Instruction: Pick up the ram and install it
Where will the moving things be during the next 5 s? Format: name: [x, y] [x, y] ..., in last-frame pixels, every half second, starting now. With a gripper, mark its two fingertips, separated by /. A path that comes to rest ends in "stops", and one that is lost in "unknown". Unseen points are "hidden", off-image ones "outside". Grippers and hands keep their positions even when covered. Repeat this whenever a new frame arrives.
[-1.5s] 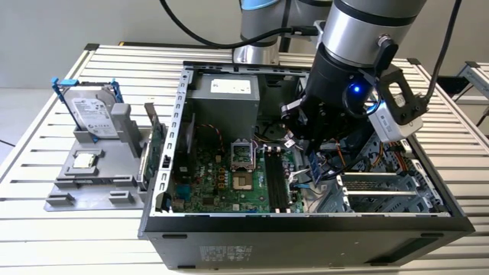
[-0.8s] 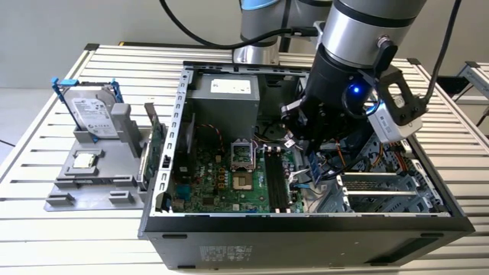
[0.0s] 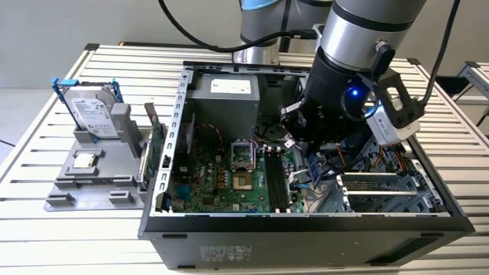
blue RAM stick: [312, 161] [310, 162] [308, 163] [306, 165] [303, 167] [301, 168] [300, 169] [298, 170] [296, 171] stops
gripper: [309, 153]/[309, 153] [308, 154]/[308, 154] [306, 156]/[306, 156] [303, 157]/[303, 157] [301, 159]/[301, 159] [299, 160]/[299, 160] [298, 160]/[298, 160] [297, 161]/[297, 161] [296, 163]/[296, 163] [294, 165]/[294, 165] [294, 167]/[294, 167]

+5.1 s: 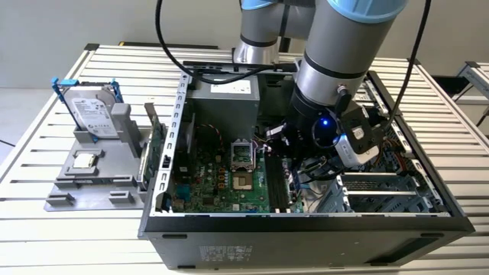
blue RAM stick: [294, 173] [293, 174] [292, 175] [291, 176] [290, 177] [289, 179] stops
gripper: [294, 167]/[294, 167] [294, 167]/[294, 167] [292, 170]/[292, 170] [292, 171]/[292, 171] [291, 173]/[291, 173] [290, 175]/[290, 175] [289, 175]/[289, 175] stops

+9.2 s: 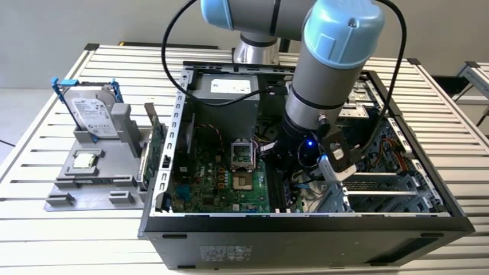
gripper: [286, 178]/[286, 178] [286, 178]/[286, 178] [286, 178]/[286, 178] [285, 178]/[285, 178] [285, 178]/[285, 178] [285, 178]/[285, 178] [285, 179]/[285, 179] [307, 175]/[266, 175] [307, 175]/[266, 175] [309, 173]/[266, 173] [311, 168]/[267, 168]

